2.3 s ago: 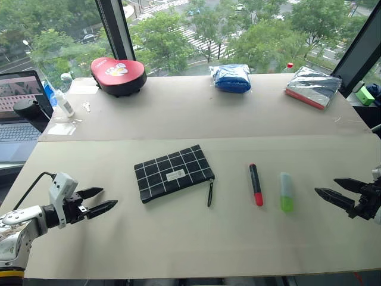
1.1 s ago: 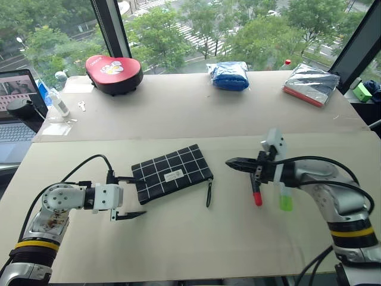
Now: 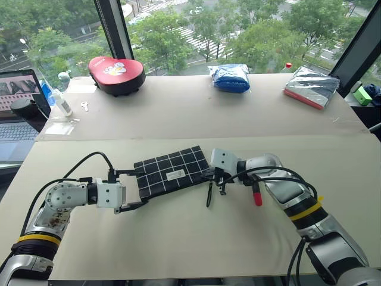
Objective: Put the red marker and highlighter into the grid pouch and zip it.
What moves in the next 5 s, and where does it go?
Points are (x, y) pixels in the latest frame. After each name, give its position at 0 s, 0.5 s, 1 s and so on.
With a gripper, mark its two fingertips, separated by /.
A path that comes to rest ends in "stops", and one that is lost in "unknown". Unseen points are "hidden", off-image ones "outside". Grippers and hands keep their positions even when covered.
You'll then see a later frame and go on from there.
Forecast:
black grid pouch: (174, 173) (175, 172) (175, 171) (174, 169) (181, 153) (184, 150) (186, 150) (188, 148) (188, 146) (191, 146) (198, 145)
left gripper: (146, 173)/(148, 201) (156, 167)/(157, 194) (162, 180)/(162, 188) (165, 184)/(163, 187) (172, 163)/(171, 166) (175, 158)/(174, 161) (176, 156)/(175, 159) (177, 154)/(177, 157) (179, 152)/(178, 155) (182, 154)/(181, 157) (189, 153)/(188, 156)
right gripper: (201, 175)/(202, 172) (202, 176)/(203, 173) (202, 177)/(204, 174) (201, 158)/(209, 150) (214, 156)/(224, 148) (215, 149)/(219, 145) (207, 152)/(209, 149) (188, 159)/(191, 157) (184, 160)/(191, 153) (230, 165)/(240, 154) (270, 184)/(286, 177)

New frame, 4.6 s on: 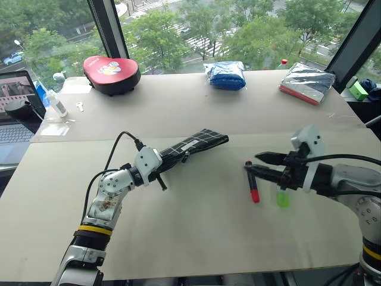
black grid pouch: (192, 146) (199, 145) (199, 147) (198, 147) (199, 147) (200, 147) (201, 147) (201, 147) (201, 146) (202, 147) (204, 148)
green highlighter: (286, 192) (286, 192) (280, 188) (280, 174) (251, 160) (242, 157) (233, 153) hidden hidden hidden hidden
left gripper: (183, 154)/(182, 157) (190, 153)/(190, 156) (190, 153)/(190, 156) (189, 153)/(188, 155) (190, 155)/(189, 158) (190, 155)/(189, 158) (191, 156)/(190, 159) (192, 155)/(191, 158) stops
right gripper: (243, 167)/(255, 155) (277, 188)/(293, 183) (270, 190)/(282, 187) (273, 177)/(282, 173) (248, 167)/(256, 158) (241, 163)/(248, 153) (231, 159)/(238, 149) (203, 155)/(206, 149) (198, 153)/(202, 142) (215, 160)/(223, 147) (235, 169)/(248, 156)

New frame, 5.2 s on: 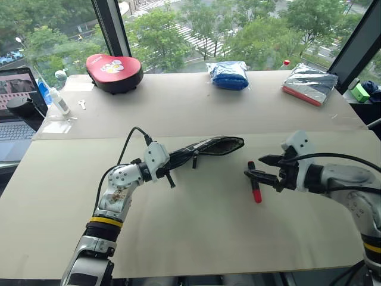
red and black marker: (255, 184) (255, 184) (254, 182) (263, 159) (265, 141) (236, 154) (225, 151) hidden hidden hidden hidden
right gripper: (243, 172)/(258, 159) (242, 185)/(258, 173) (246, 186)/(258, 178) (261, 164)/(267, 160) (265, 146)/(270, 140) (240, 156)/(242, 149) (216, 152)/(217, 147) (210, 148)/(214, 136) (226, 143)/(233, 126) (213, 150)/(218, 139) (199, 156)/(203, 152)

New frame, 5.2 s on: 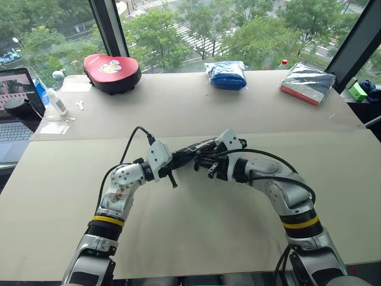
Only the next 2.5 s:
black grid pouch: (207, 150) (211, 151) (212, 152) (211, 155) (209, 162) (208, 167)
left gripper: (194, 152)/(193, 155) (197, 154)/(197, 157) (197, 155)/(197, 158) (187, 156)/(189, 160) (163, 157)/(171, 165) (143, 159)/(157, 169)
right gripper: (194, 159)/(196, 157) (237, 159)/(239, 157) (252, 160)/(258, 157) (261, 163)/(269, 158) (274, 166)/(283, 160) (285, 169)/(293, 162)

